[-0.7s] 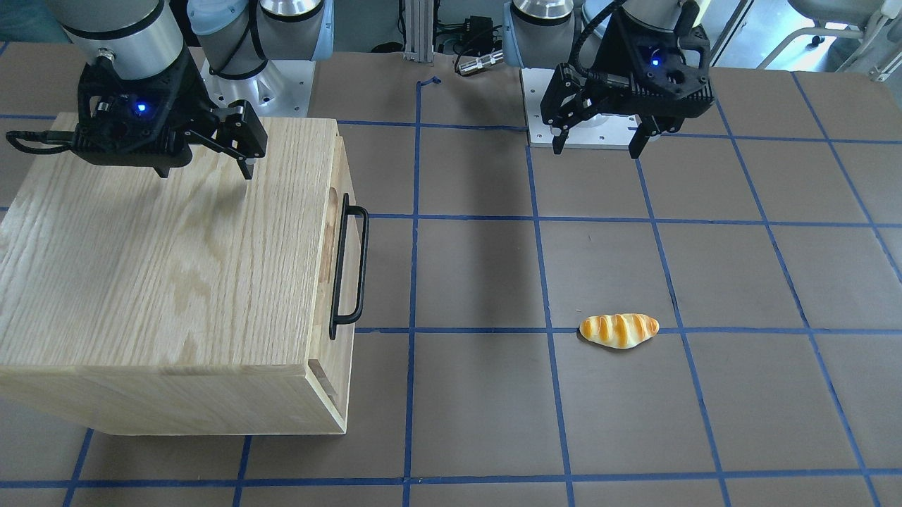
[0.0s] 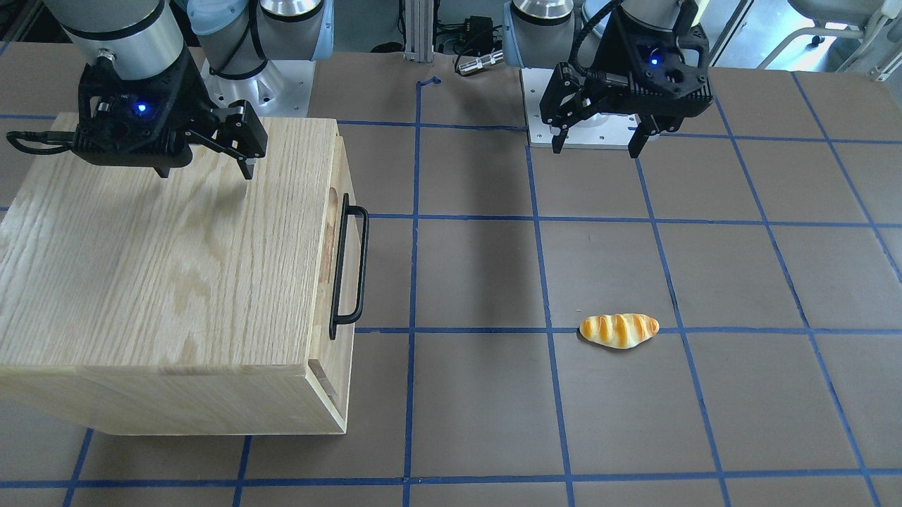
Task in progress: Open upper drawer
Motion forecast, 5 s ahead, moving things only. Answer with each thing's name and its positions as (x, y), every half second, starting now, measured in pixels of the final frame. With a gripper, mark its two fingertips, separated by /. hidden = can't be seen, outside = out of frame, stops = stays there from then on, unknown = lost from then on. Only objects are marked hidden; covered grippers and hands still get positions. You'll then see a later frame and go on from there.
upper wooden drawer with black handle: (223, 270) (223, 270) (223, 270) (223, 270) (223, 270) (223, 270) (240, 270) (260, 270) (288, 270) (347, 271) (381, 272)
robot's left gripper: (628, 155)/(558, 151) (628, 152)/(558, 149) (623, 154)/(554, 150) (585, 174)/(517, 167) (493, 212)/(427, 199) (434, 256)/(369, 244) (411, 276)/(347, 264) (419, 281)/(358, 270) (475, 287)/(417, 282) (534, 277)/(477, 274) (568, 268)/(512, 266)

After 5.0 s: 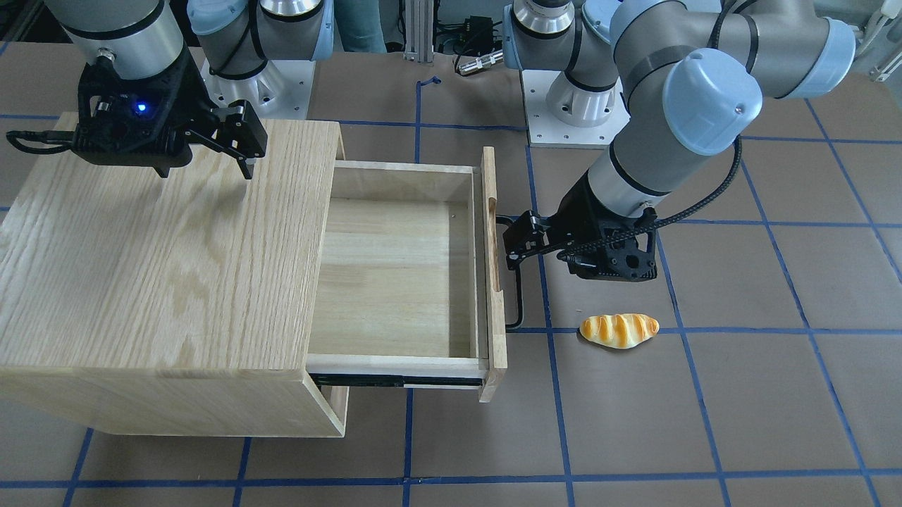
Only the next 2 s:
upper wooden drawer with black handle: (381, 272) (395, 273) (409, 273) stops
robot's left gripper: (567, 268)/(511, 266) (593, 268)/(538, 265) (628, 224)/(566, 221) (636, 185)/(566, 183) (641, 185)/(570, 184)

